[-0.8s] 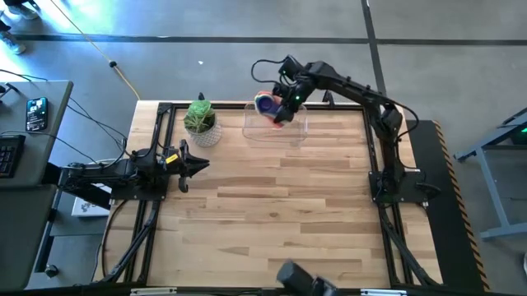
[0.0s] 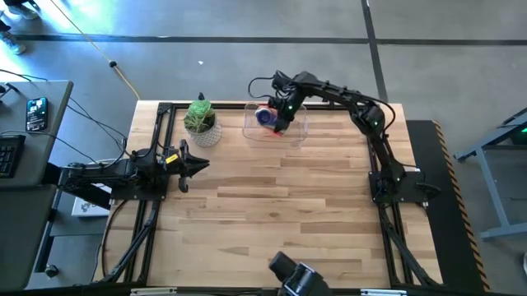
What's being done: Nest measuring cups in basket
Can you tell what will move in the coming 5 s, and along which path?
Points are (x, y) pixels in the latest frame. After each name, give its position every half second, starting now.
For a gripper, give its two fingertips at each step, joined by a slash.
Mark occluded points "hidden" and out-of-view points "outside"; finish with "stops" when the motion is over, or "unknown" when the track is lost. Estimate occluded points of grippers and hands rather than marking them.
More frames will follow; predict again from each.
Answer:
robot's right gripper: (274, 133)/(275, 133) (275, 140)/(275, 139) (275, 142)/(276, 141) (275, 142)/(278, 139) (277, 138)/(281, 134) (277, 132)/(280, 127) (263, 124)/(267, 117) (243, 140)/(248, 131) (246, 143)/(249, 132) (291, 135)/(294, 124) (323, 150)/(326, 140)

